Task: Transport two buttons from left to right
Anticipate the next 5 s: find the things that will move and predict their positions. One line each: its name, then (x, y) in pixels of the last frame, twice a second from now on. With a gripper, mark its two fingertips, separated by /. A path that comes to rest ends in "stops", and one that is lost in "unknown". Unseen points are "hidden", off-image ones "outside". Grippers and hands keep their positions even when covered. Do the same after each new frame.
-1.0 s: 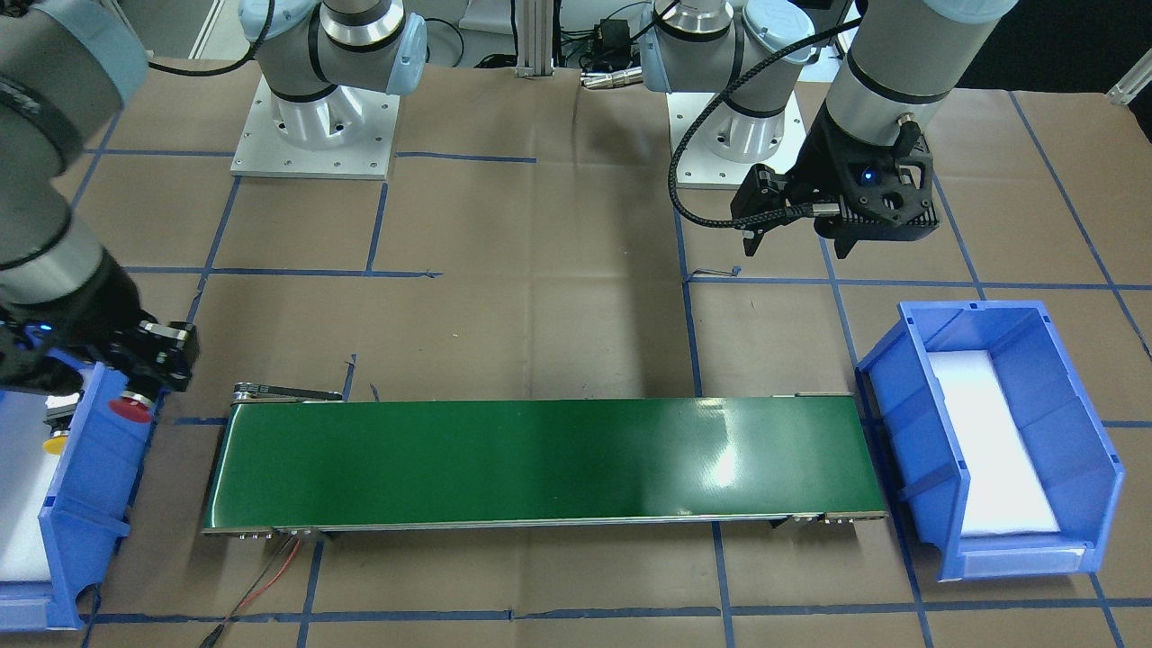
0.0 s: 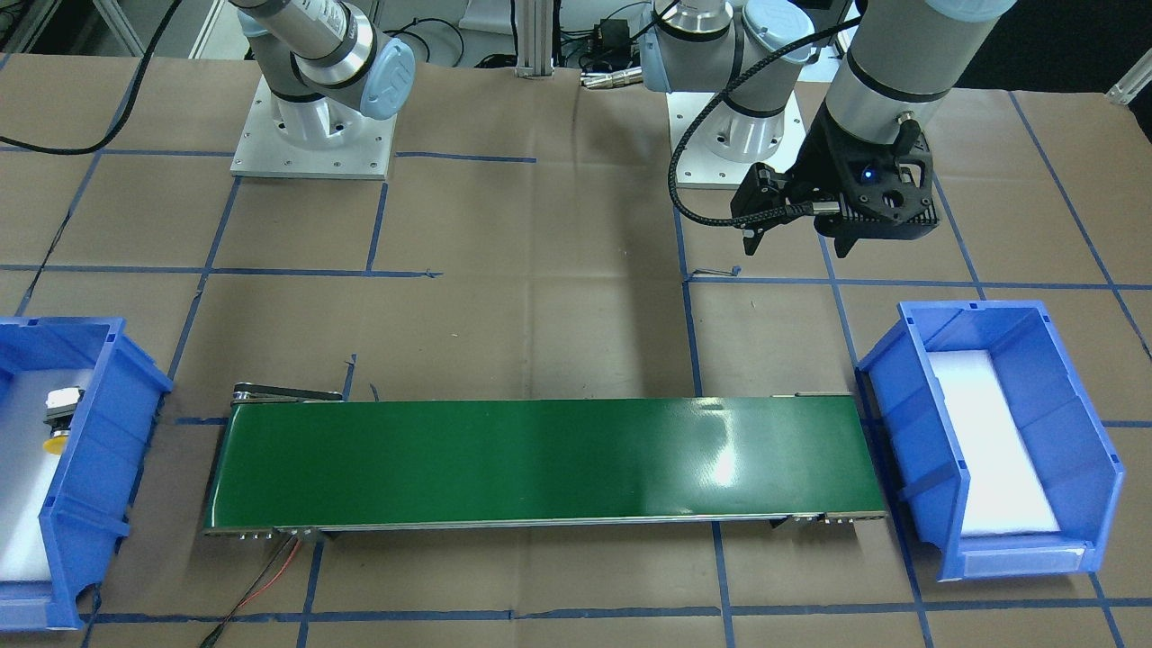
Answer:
robot's right gripper: outside (16, 470)/outside (33, 484)/outside (36, 491)/(2, 497) (50, 493)/outside (7, 470)/outside outside (183, 301)/(96, 285) (318, 275)/(228, 264) stops

